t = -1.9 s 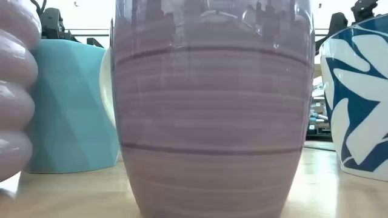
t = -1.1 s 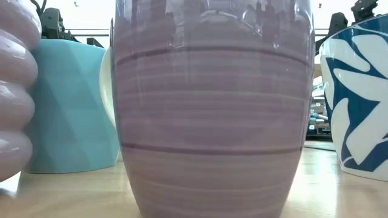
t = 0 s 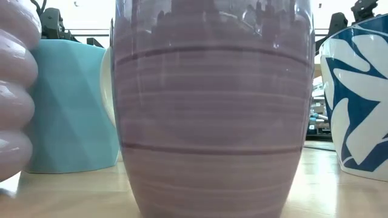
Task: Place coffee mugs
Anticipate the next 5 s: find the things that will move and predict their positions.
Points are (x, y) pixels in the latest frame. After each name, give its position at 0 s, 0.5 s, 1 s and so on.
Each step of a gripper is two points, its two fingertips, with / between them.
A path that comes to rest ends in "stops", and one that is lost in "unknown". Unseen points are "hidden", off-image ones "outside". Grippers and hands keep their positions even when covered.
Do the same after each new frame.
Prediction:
left gripper: (91, 51)/(89, 53) (104, 44)/(101, 48) (95, 19)/(95, 24) outside outside outside outside (38, 35)/(12, 30) (34, 42)/(8, 37) (31, 51)/(3, 45) (48, 81)/(13, 78)
right gripper: (304, 48)/(307, 52) (303, 47)/(306, 51) (300, 33)/(303, 38) outside outside outside outside outside outside outside outside

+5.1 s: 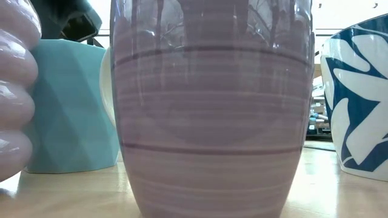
teal faceted mug: (72, 107) (76, 107) (78, 105) (78, 98) (85, 53) hidden hidden hidden hidden hidden hidden
left gripper: (52, 88)/(15, 85) (64, 97)/(45, 94) (64, 91)/(55, 91) (64, 82)/(55, 82) (70, 33)/(61, 33) outside outside outside outside outside outside

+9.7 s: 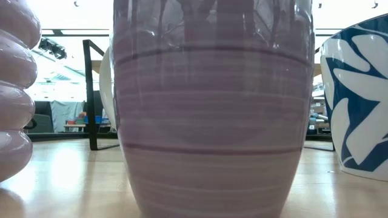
left gripper: outside outside outside outside outside (18, 82)/(0, 76) (64, 105)/(27, 100) (43, 83)/(14, 77) (21, 64)/(0, 58) outside outside

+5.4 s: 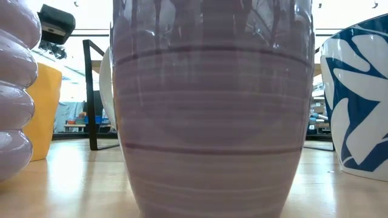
yellow mug: (25, 110) (49, 74) (73, 38) hidden hidden hidden hidden hidden hidden hidden (145, 39)
left gripper: (15, 85)/(0, 82) (33, 48)/(20, 45) (52, 12)/(39, 9) outside outside outside outside outside outside outside outside

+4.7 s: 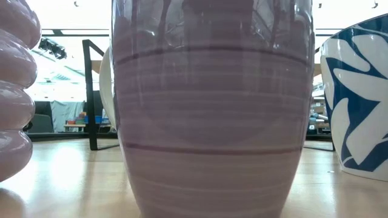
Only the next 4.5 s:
right gripper: outside outside outside outside outside outside outside (352, 38)/(382, 30) (343, 51)/(379, 48) (343, 51)/(379, 48)

